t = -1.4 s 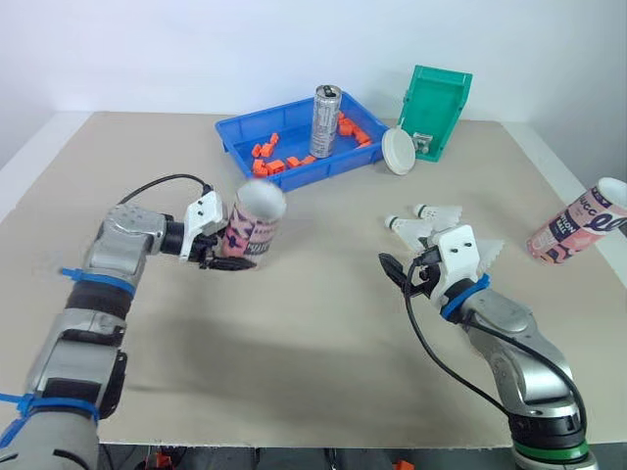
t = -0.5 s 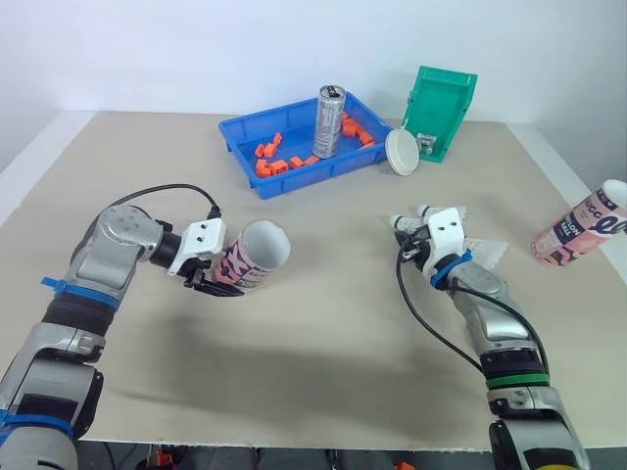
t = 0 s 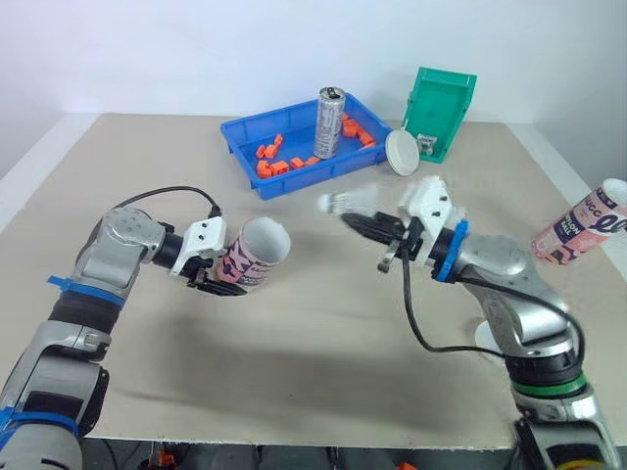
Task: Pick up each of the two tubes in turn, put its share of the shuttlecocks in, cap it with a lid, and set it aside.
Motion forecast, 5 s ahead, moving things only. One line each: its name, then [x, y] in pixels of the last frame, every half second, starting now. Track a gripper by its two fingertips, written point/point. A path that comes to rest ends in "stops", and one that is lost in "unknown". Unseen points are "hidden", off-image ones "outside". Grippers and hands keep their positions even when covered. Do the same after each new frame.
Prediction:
pink shuttlecock tube: [252, 256] [255, 255] [257, 254] [260, 254] [262, 254] [264, 256] [268, 258] stops
white shuttlecock: [350, 203] [334, 196] [319, 189] [313, 186] hidden hidden hidden hidden hidden hidden hidden
white shuttlecock: hidden hidden [481, 251] [481, 251] hidden [481, 251] [481, 251] [483, 250] [455, 247] [379, 241] [304, 235]
left gripper: [247, 293]/[251, 258] [248, 292]/[252, 258] [249, 291]/[254, 257] [251, 291]/[255, 257] [253, 292]/[258, 258] [256, 294]/[261, 260] [261, 296]/[265, 261] [261, 296]/[265, 261] [262, 295]/[266, 261] stops
right gripper: [341, 216]/[348, 212] [328, 213]/[335, 205] [315, 210]/[322, 198] [300, 235]/[299, 204] [332, 260]/[330, 211] [428, 250]/[447, 219] [484, 275]/[513, 260] [477, 264]/[494, 256] [447, 257]/[455, 252] [381, 256]/[386, 247] [315, 255]/[317, 243]

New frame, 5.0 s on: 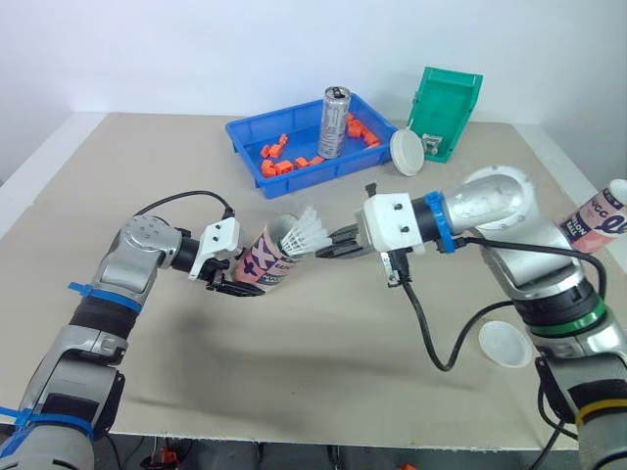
white shuttlecock: hidden hidden hidden [443, 218] [397, 221] [352, 223] [305, 231] [283, 243] hidden hidden [270, 238]
right gripper: [315, 255]/[317, 243] [357, 248]/[367, 236] [398, 241]/[417, 228] [439, 234]/[466, 221] [398, 238]/[416, 225] [357, 241]/[366, 229] [315, 249]/[313, 229] [294, 249]/[284, 216] [272, 252]/[267, 236] [258, 249]/[254, 243] [299, 224]/[295, 217]

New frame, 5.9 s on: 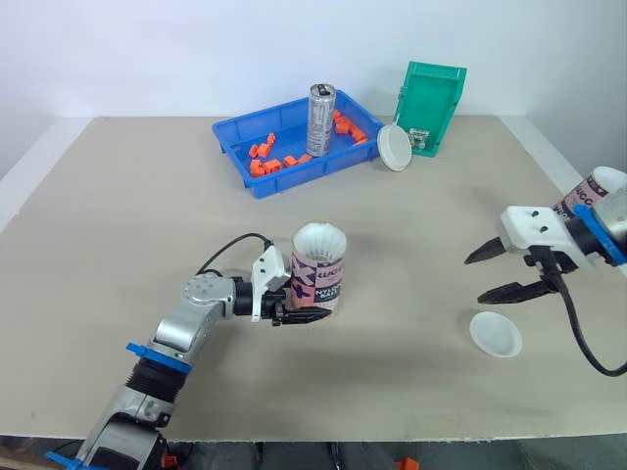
pink shuttlecock tube: [317, 269] [311, 279] [315, 280] [315, 278] [316, 276] [323, 275] [324, 276] stops
white shuttlecock: [318, 252] [312, 262] [316, 264] [316, 262] [318, 259] [326, 260] [326, 261] hidden hidden hidden hidden
translucent white lid: [500, 340] [500, 340] [495, 333] [477, 305] [440, 276] [347, 250] [337, 244] [334, 252] [340, 258] [335, 246] [339, 251]
right gripper: [477, 301]/[464, 262] [503, 331]/[490, 294] [480, 342]/[469, 308] [463, 300]/[458, 282] [426, 259]/[426, 253] [331, 231]/[328, 224] [320, 227]/[316, 220] [315, 238]/[312, 232] [320, 245]/[316, 238] [314, 231]/[310, 223] [319, 237]/[315, 230]

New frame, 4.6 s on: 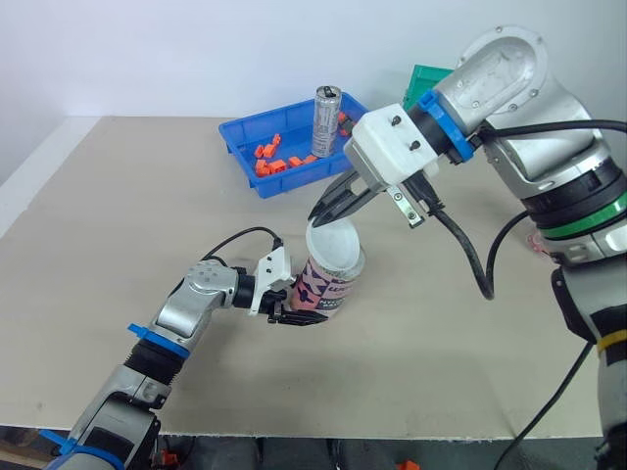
pink shuttlecock tube: [328, 278] [328, 276] [333, 278] [321, 274] [320, 273] [318, 274] [317, 273] [316, 272] [315, 271] [311, 270] [308, 271]
translucent white lid: [333, 243] [340, 253] [347, 260] [328, 253] [326, 251] [324, 251] [322, 250] [320, 249] [318, 248] [314, 244] [309, 247]
left gripper: [328, 317]/[326, 283] [328, 317]/[326, 283] [329, 318]/[328, 284] [326, 317]/[323, 282] [326, 315]/[322, 281] [325, 315]/[321, 280] [323, 315]/[321, 279] [322, 316]/[320, 278] [309, 310]/[306, 269] [280, 296]/[272, 250] [277, 296]/[268, 250]
right gripper: [312, 227]/[309, 219] [320, 239]/[316, 233] [326, 247]/[322, 241] [315, 250]/[294, 222] [318, 223]/[313, 208] [314, 255]/[309, 250] [320, 267]/[321, 247] [328, 281]/[336, 243] [324, 291]/[335, 244] [302, 297]/[310, 252] [301, 302]/[308, 256]

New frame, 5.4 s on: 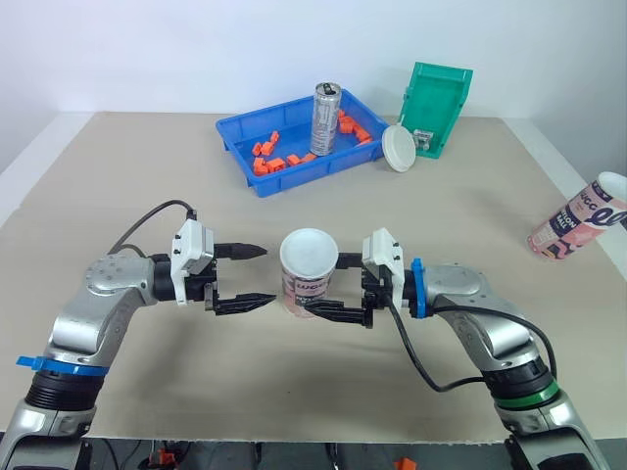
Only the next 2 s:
pink shuttlecock tube: [308, 273] [302, 272] [373, 208] [502, 203] [523, 216]
translucent white lid: [309, 253] [301, 251] [381, 177] [522, 169] [548, 184]
left gripper: [277, 297]/[268, 252] [279, 295]/[270, 248] [304, 278]/[294, 231] [339, 248]/[327, 204] [342, 242]/[329, 200]
right gripper: [304, 306]/[310, 260] [293, 298]/[298, 263] [353, 229]/[366, 206] [474, 212]/[498, 195] [485, 235]/[520, 217]

